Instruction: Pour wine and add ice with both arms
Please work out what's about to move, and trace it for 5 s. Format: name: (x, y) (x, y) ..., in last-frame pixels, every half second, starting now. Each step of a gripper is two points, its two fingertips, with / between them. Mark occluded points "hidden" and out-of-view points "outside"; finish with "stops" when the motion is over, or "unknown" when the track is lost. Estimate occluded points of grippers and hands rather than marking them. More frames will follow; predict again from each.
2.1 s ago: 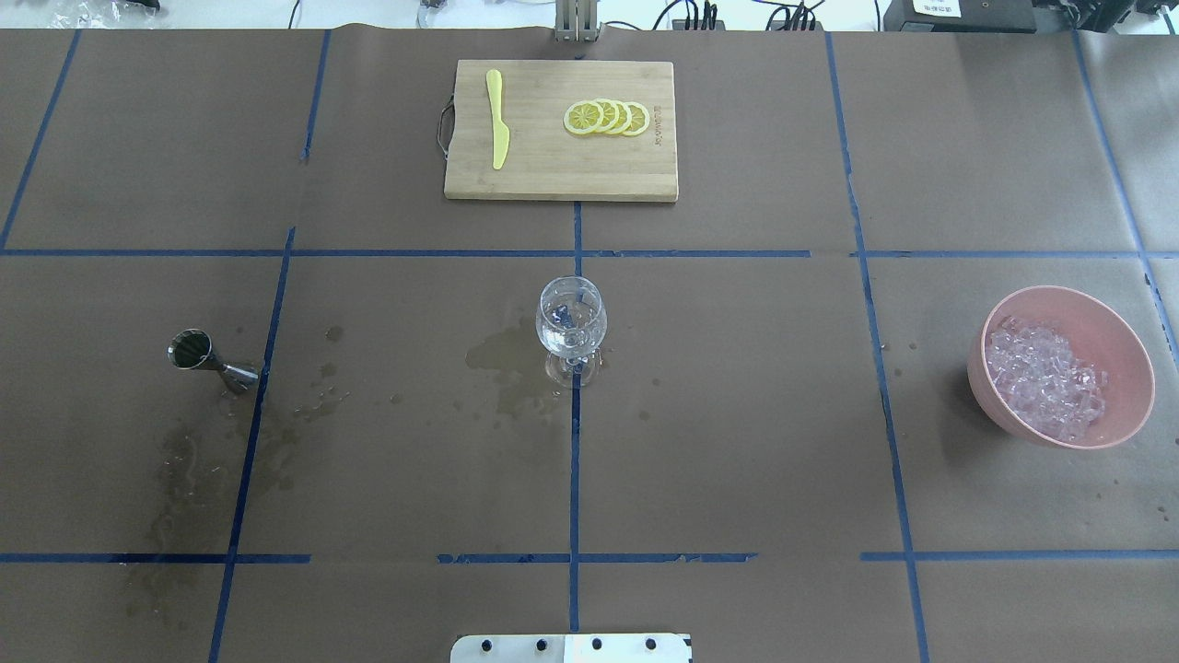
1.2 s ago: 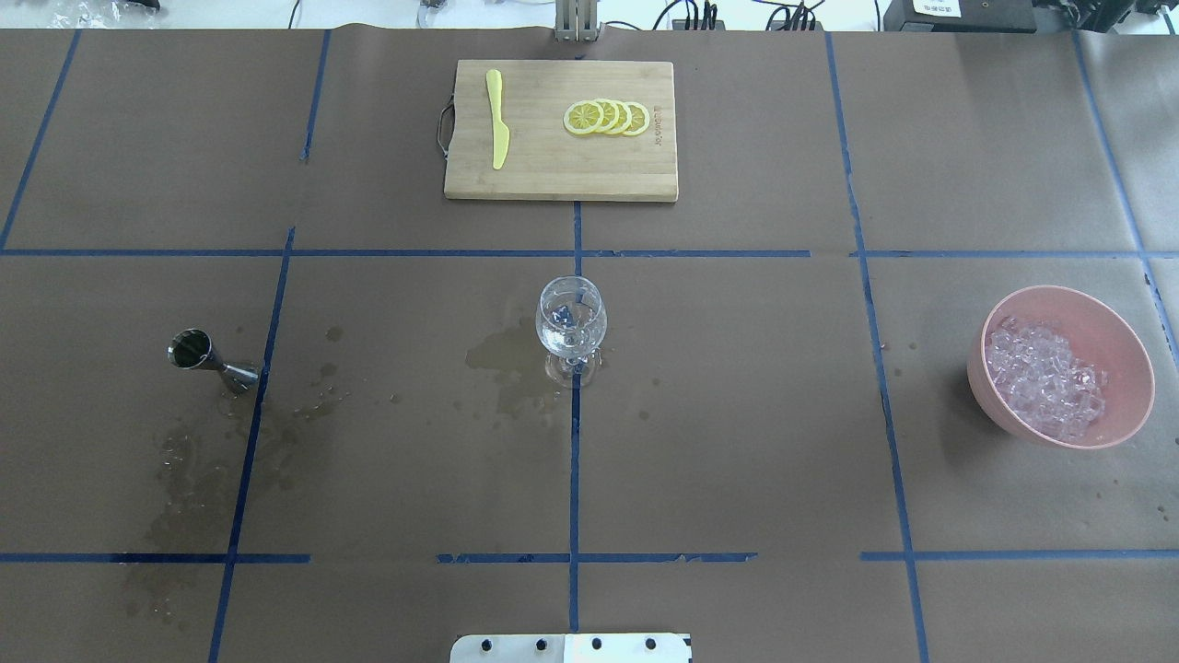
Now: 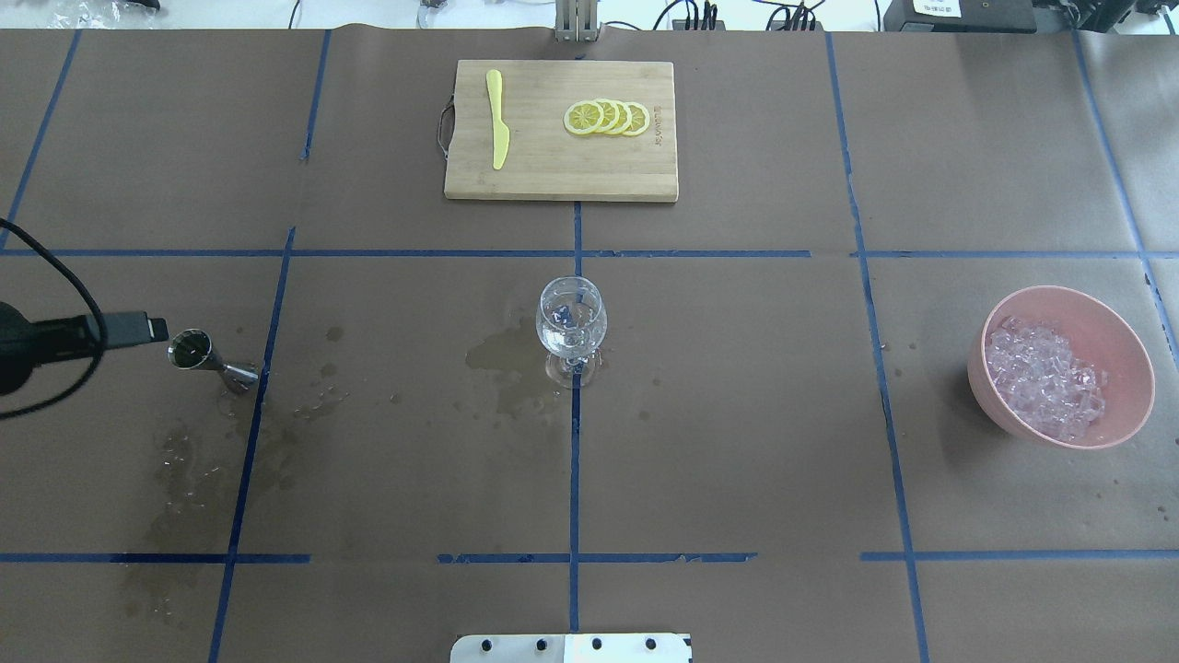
robot's left gripper: (87, 345)/(163, 331) (144, 438)/(219, 419) (143, 443)/(218, 425) (164, 412)/(236, 397) (174, 390)/(243, 378) (179, 380)/(246, 370) (189, 373)/(252, 363) (185, 364)/(247, 353) (186, 360)/(241, 351) (211, 352)/(241, 346) (218, 339)/(234, 335)

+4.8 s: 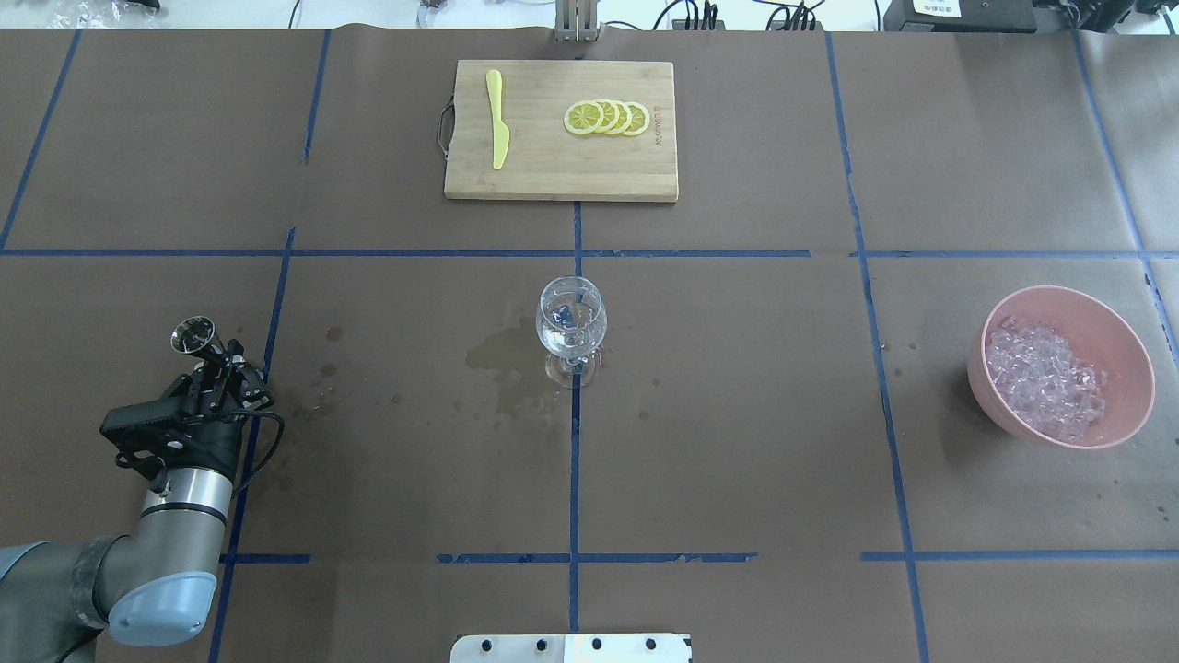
steel jigger: (217, 357) (206, 327) (194, 295) (181, 251) (196, 227) (271, 208) (343, 204) (411, 205) (456, 238) (495, 267) (508, 281)
robot's left gripper: (221, 346)/(237, 342) (211, 320)/(228, 317) (201, 281)/(218, 277) (187, 231)/(205, 227) (210, 209)/(230, 207) (272, 197)/(292, 198) (338, 189)/(359, 192) (410, 199)/(430, 204) (466, 240)/(485, 247) (487, 262)/(505, 270) (501, 272)/(518, 281)
robot's right gripper: outside outside outside outside outside outside (1134, 229)/outside (1093, 268)/(1171, 279) (1073, 294)/(1151, 306) (1066, 309)/(1145, 319) (1066, 311)/(1145, 321)

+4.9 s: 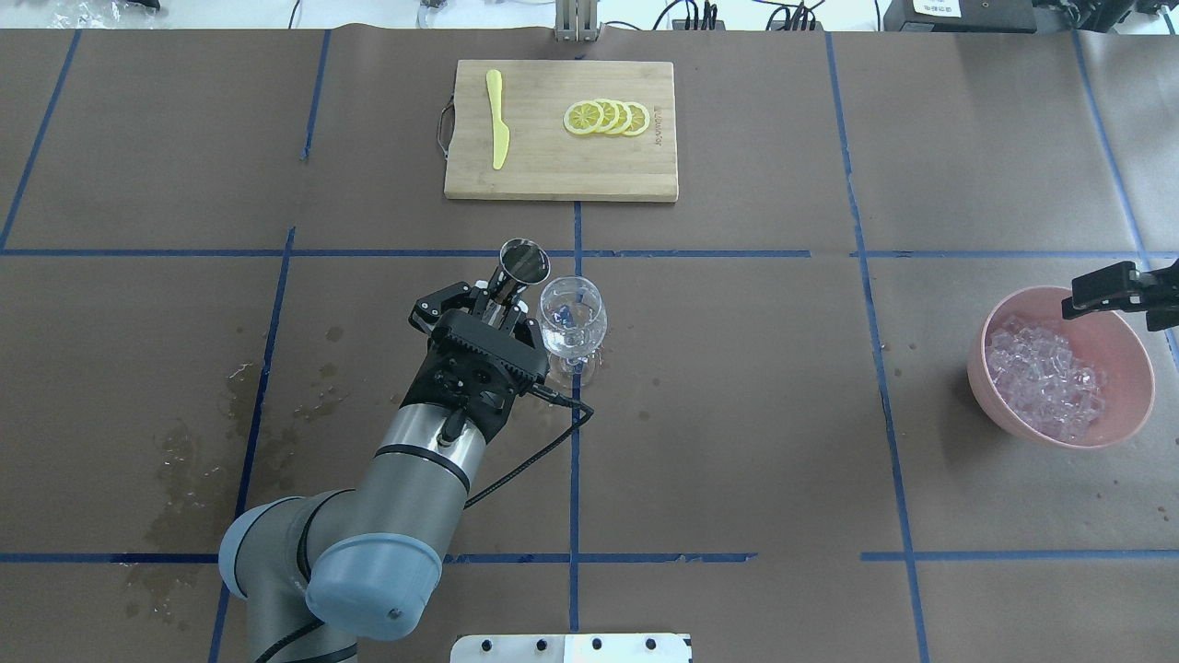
steel jigger: (509, 282) (504, 278) (501, 277) (497, 279) (494, 283) (491, 283) (489, 282) (488, 284) (487, 285) (475, 282) (434, 282)
robot's left gripper: (500, 272)/(518, 282) (498, 264)/(513, 276) (489, 250)/(503, 262) (482, 246)/(494, 258) (483, 259)/(493, 271) (486, 257)/(493, 269) (486, 253)/(491, 266) (487, 253)/(491, 265) (481, 256)/(490, 268) (464, 258)/(475, 269) (380, 261)/(395, 271)

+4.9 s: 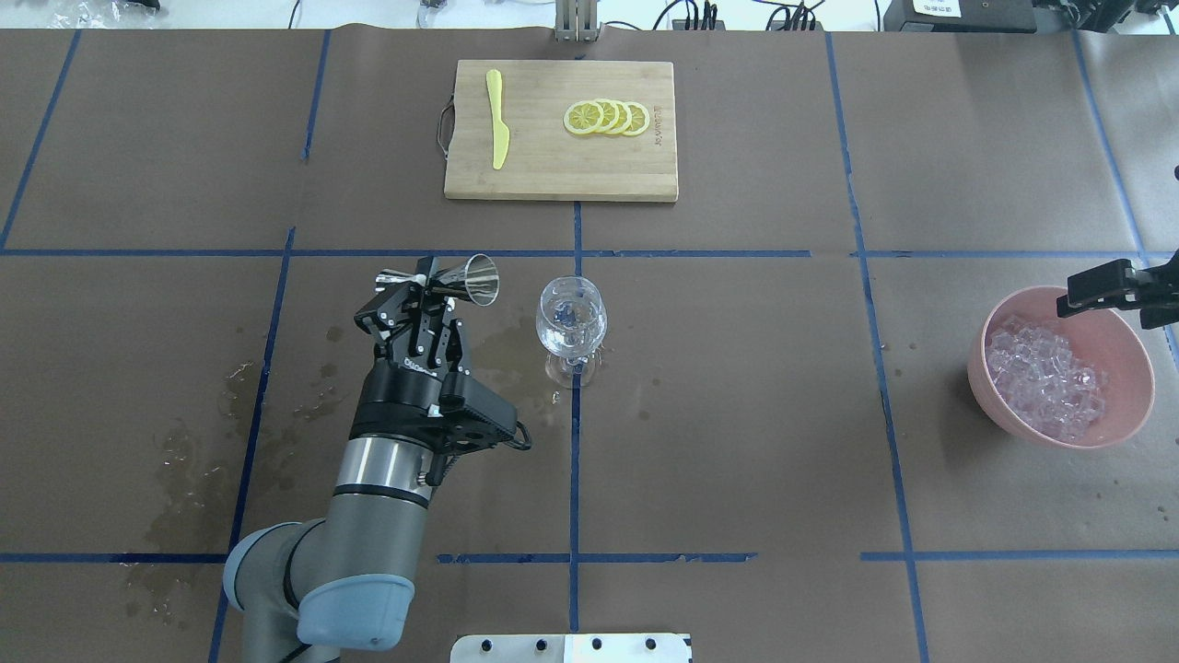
steel jigger: (444, 282) (358, 280) (318, 280) (283, 280) (173, 280) (84, 273) (79, 273) (73, 273) (70, 273) (63, 271) (60, 271)
robot's left gripper: (391, 260)/(405, 270) (338, 259)/(356, 269) (306, 252)/(327, 260) (273, 259)/(293, 267) (146, 255)/(168, 264) (67, 247)/(90, 257) (62, 247)/(86, 257) stops
robot's right gripper: (1063, 311)/(1142, 321) (1060, 319)/(1139, 328) (1048, 323)/(1125, 329) (1043, 323)/(1117, 328) (1043, 326)/(1117, 332) (1022, 353)/(1095, 355) (1014, 369)/(1081, 369) (1016, 370)/(1066, 370) (1028, 370)/(1049, 369) stops

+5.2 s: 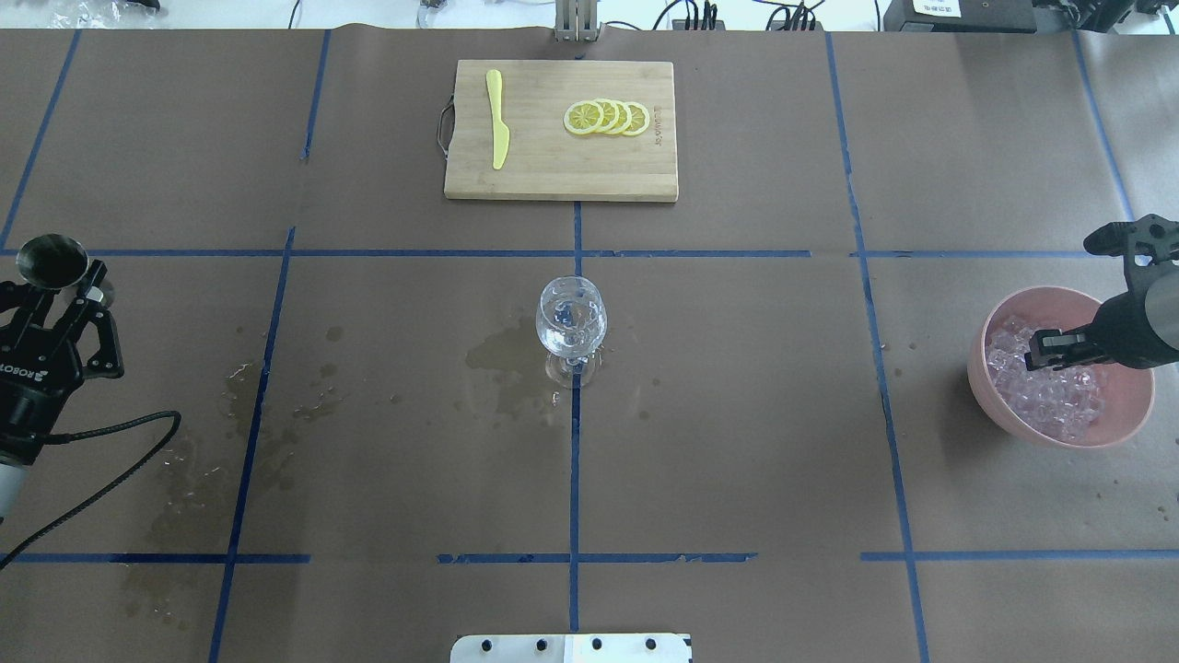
steel jigger: (61, 271) (90, 285) (119, 299) (134, 308) (137, 312) (140, 317) (151, 320) (168, 323) (184, 328) (199, 335) (212, 341)
clear ice cube: (1030, 365) (1037, 349) (1045, 333) (1049, 322) (1051, 316) (1053, 309) (1052, 304) (1049, 300) (1041, 289) (1029, 274) (1015, 260)
robot's left gripper: (74, 254)/(98, 262) (102, 266)/(122, 272) (149, 290)/(165, 294) (164, 307)/(178, 308) (150, 305)/(166, 305) (150, 310)/(165, 309) (173, 314)/(188, 313) (179, 316)/(195, 315) (198, 317)/(214, 316) (212, 326)/(228, 325) (227, 334)/(243, 333)
robot's right gripper: (1029, 362)/(1049, 361) (1026, 358)/(1047, 358) (1036, 329)/(1057, 329) (1047, 322)/(1068, 322) (1051, 311)/(1072, 312) (1046, 304)/(1067, 306) (1044, 300)/(1065, 302) (1042, 296)/(1063, 299) (1031, 284)/(1051, 287) (1015, 267)/(1034, 271) (1005, 255)/(1024, 261)

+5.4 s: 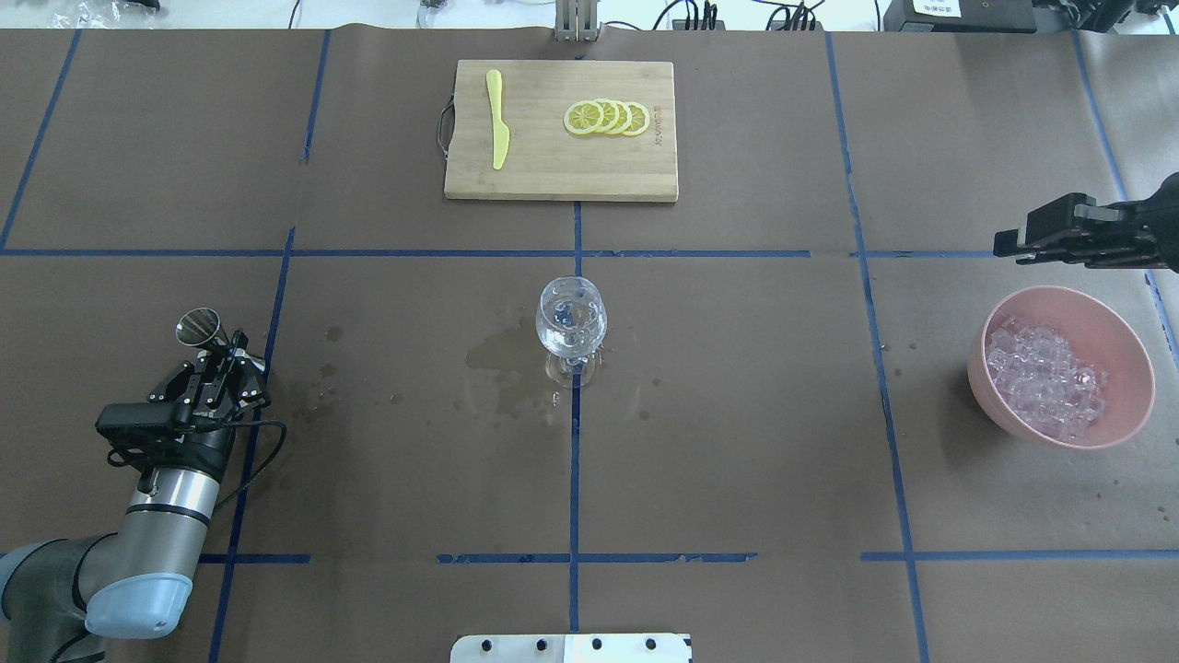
clear ice cube: (1006, 250) (998, 247) (991, 245) (984, 245) (981, 245) (952, 236) (851, 237) (743, 251) (638, 279) (579, 287) (556, 284)
robot's left gripper: (227, 334)/(243, 334) (224, 335)/(240, 335) (215, 337)/(248, 336) (200, 348)/(268, 347) (190, 356)/(260, 358) (188, 370)/(257, 374) (167, 396)/(238, 403) (151, 435)/(221, 444) (135, 454)/(210, 464) (114, 435)/(192, 448) (102, 428)/(183, 441)
robot's right gripper: (995, 246)/(1013, 252) (986, 243)/(1005, 249) (980, 241)/(998, 248) (972, 241)/(990, 247) (967, 240)/(986, 246) (938, 229)/(956, 236) (843, 231)/(862, 239) (728, 239)/(748, 247) (619, 276)/(642, 282) (570, 288)/(593, 293) (552, 283)/(574, 288)

